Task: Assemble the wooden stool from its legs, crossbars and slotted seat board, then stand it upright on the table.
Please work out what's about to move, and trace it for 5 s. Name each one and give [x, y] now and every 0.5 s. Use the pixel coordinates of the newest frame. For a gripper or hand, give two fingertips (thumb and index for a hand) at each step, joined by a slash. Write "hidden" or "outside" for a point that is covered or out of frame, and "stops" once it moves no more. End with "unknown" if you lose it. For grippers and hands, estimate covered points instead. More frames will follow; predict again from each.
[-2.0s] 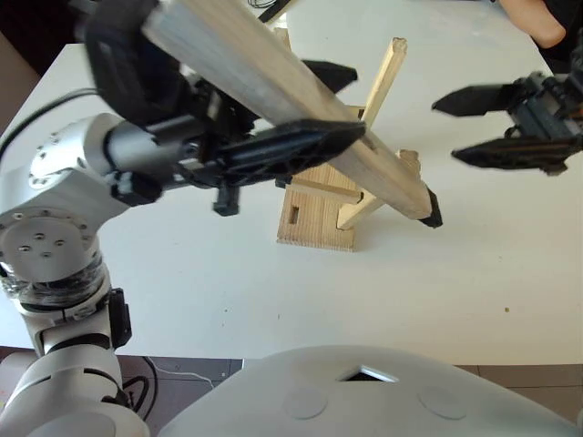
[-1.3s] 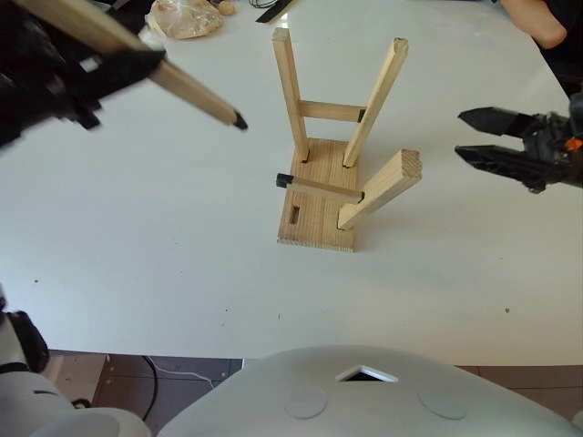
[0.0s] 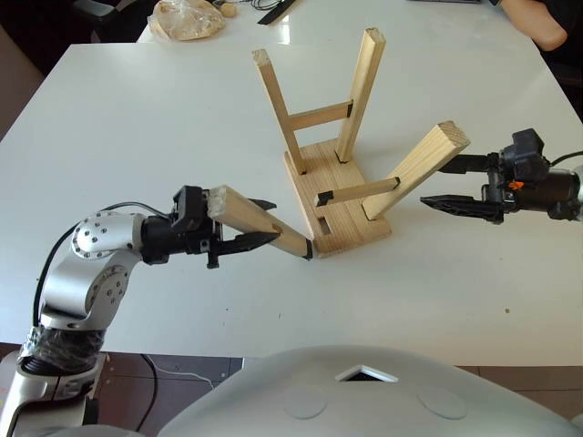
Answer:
wooden stool frame: [347, 162] [347, 162] [347, 162] [347, 162] [347, 162] [338, 152] [328, 145] [318, 147] [311, 152] [320, 172] [324, 175]
wooden leg with black tip: [261, 223] [261, 213] [271, 198] [275, 190] [282, 189] [282, 182] [280, 177] [271, 182] [264, 189] [265, 212] [267, 217]
left gripper: [281, 234]/[277, 206] [285, 224]/[280, 195] [294, 207]/[286, 178] [299, 200]/[290, 172] [307, 200]/[298, 172] [307, 192]/[297, 165] [305, 187]/[295, 161] [296, 193]/[287, 167] [288, 203]/[282, 176] [291, 228]/[283, 198] [293, 233]/[287, 203]
right gripper: [420, 199]/[425, 164] [422, 198]/[426, 163] [421, 198]/[425, 164] [419, 200]/[425, 167] [417, 202]/[424, 169] [417, 202]/[423, 169] [416, 202]/[422, 170] [414, 204]/[421, 170] [411, 201]/[418, 167] [404, 184]/[411, 148] [380, 186]/[387, 149]

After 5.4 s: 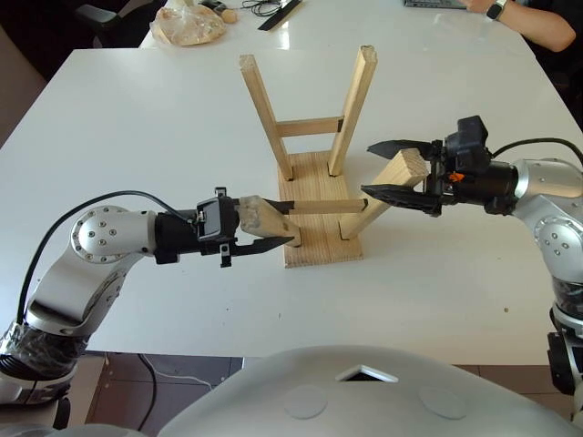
wooden stool frame: [327, 177] [322, 176] [316, 174] [310, 171] [307, 169] [306, 170] [306, 171] [308, 169] [314, 163] stops
wooden leg with black tip: [269, 220] [262, 221] [255, 217] [249, 212] [246, 209] [247, 209] [248, 206] [251, 200] [257, 188] [258, 184] [261, 181]
left gripper: [294, 238]/[290, 207] [288, 237]/[283, 207] [280, 231]/[275, 202] [275, 226]/[269, 198] [272, 223]/[266, 195] [272, 222]/[266, 194] [272, 218]/[265, 192] [274, 210]/[266, 186] [280, 198]/[272, 175] [281, 193]/[274, 171] [284, 190]/[277, 168]
right gripper: [361, 188]/[367, 149] [365, 186]/[372, 149] [367, 186]/[374, 148] [387, 161]/[389, 117] [373, 131]/[376, 84] [326, 126]/[336, 80] [331, 127]/[340, 78] [335, 127]/[346, 77] [343, 118]/[354, 71] stops
human left hand: [466, 4]/[459, 1] [462, 4]/[454, 1] [457, 4]/[448, 1] [464, 5]/[455, 2] [469, 5]/[460, 4] [461, 5]/[451, 8] [456, 7]/[445, 11] outside [470, 3]/[463, 1] stops

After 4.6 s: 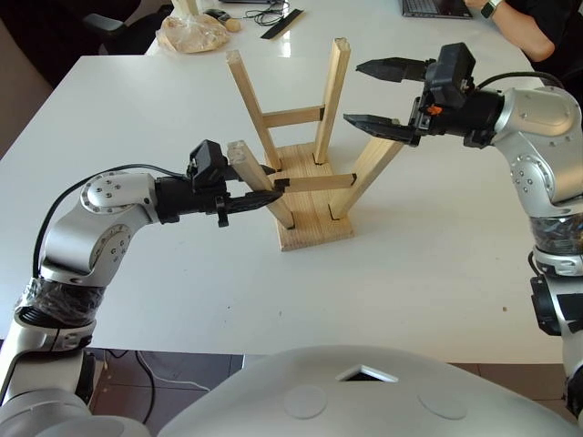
wooden stool frame: [315, 162] [315, 162] [319, 157] [322, 153] [324, 150] [331, 150] [334, 150] [335, 147] [335, 145] [330, 140] [325, 134]
wooden leg with black tip: [260, 184] [261, 180] [268, 180] [272, 178] [276, 175] [280, 176] [285, 176] [290, 174] [292, 173] [289, 169] [285, 163]
left gripper: [283, 193]/[276, 170] [284, 189]/[277, 168] [291, 191]/[283, 168] [295, 189]/[286, 166] [298, 188]/[289, 164] [303, 190]/[294, 165] [308, 190]/[299, 166] [313, 188]/[303, 164] [315, 186]/[305, 163] [311, 182]/[301, 158] [307, 176]/[298, 152]
right gripper: [343, 116]/[355, 68] [341, 120]/[352, 72] [346, 113]/[359, 70] [354, 103]/[373, 59] [362, 93]/[386, 48] [367, 128]/[386, 80] [332, 64]/[372, 43] [307, 77]/[352, 69] [302, 133]/[332, 112] [442, 78]/[467, 57] [476, 63]/[503, 44]

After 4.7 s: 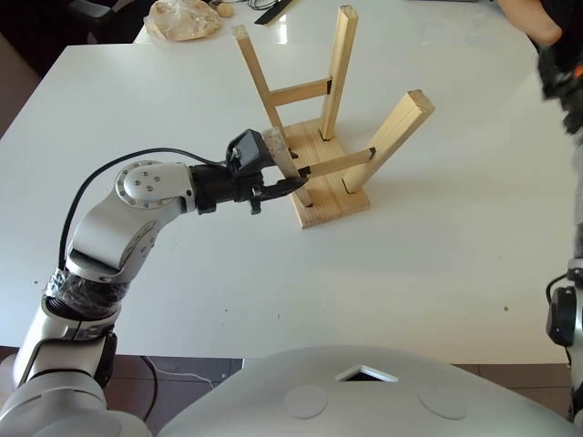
wooden stool frame: [328, 137] [323, 132] [311, 126] [307, 128] [305, 154] [306, 158] [306, 158] [312, 160] [319, 167] [323, 170] [319, 184]
wooden leg with black tip: [286, 167] [285, 161] [277, 152] [271, 156] [321, 193] [343, 186] [343, 186] [361, 187] [387, 158] [383, 120] [368, 133]
left gripper: [308, 179]/[299, 156] [307, 174]/[297, 150] [299, 163]/[287, 141] [294, 168]/[283, 146] [372, 212]/[353, 163] [311, 216]/[281, 178] [217, 189]/[179, 170] [250, 181]/[220, 145] [251, 213]/[220, 174] [247, 223]/[216, 176] [238, 235]/[213, 186]
right gripper: [539, 50]/[560, 32] [434, 71]/[465, 52] [451, 75]/[487, 59] [372, 94]/[400, 84] [376, 106]/[407, 100] [426, 102]/[456, 97] [396, 210]/[415, 189] [369, 220]/[381, 195] [392, 215]/[405, 190] [413, 204]/[426, 175] [415, 207]/[427, 177]

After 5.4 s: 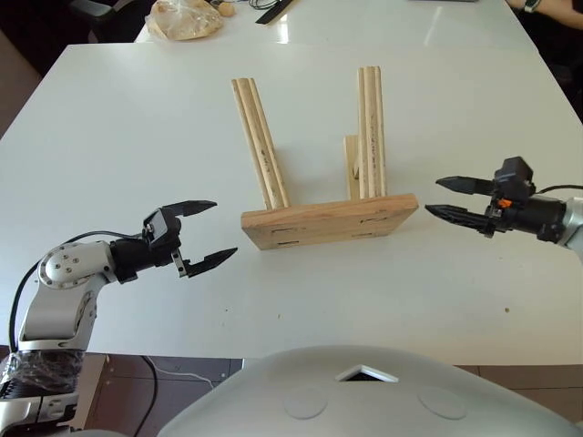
wooden stool frame: [322, 185] [322, 185] [320, 184] [320, 184] [320, 183] [328, 171] [327, 157] [316, 146] [308, 137] stops
wooden leg with black tip: [371, 134] [371, 134] [369, 134] [369, 134] [369, 134] [380, 123] [382, 136] [371, 169] [363, 196] stops
left gripper: [238, 248]/[218, 204] [259, 256]/[235, 220] [271, 249]/[245, 220] [249, 242]/[229, 219] [249, 242]/[233, 221] [252, 231]/[234, 209] [248, 212]/[227, 188] [244, 193]/[222, 168] [239, 175]/[216, 152] [231, 159]/[204, 150] [223, 143]/[192, 149]
right gripper: [424, 207]/[435, 182] [400, 226]/[413, 200] [387, 234]/[401, 210] [389, 231]/[403, 208] [390, 230]/[403, 205] [395, 227]/[409, 201] [403, 209]/[418, 180] [410, 182]/[426, 148] [414, 160]/[432, 123] [407, 153]/[430, 130] [400, 147]/[429, 137]

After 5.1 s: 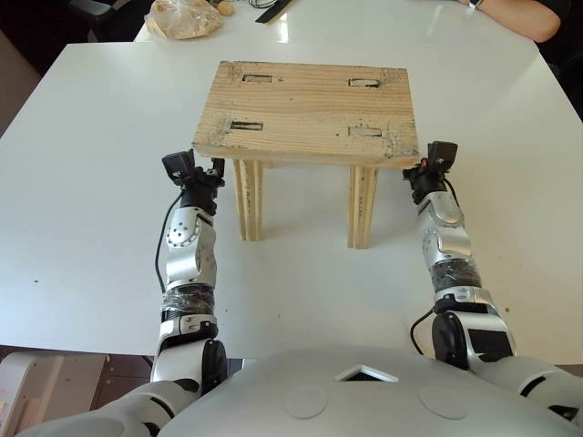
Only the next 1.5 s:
left gripper: [221, 139]/[189, 148] [231, 169]/[205, 158] [236, 176]/[212, 158] [236, 176]/[212, 157]
right gripper: [399, 146]/[428, 138] [391, 147]/[417, 138] [387, 147]/[412, 137] [382, 146]/[407, 136]

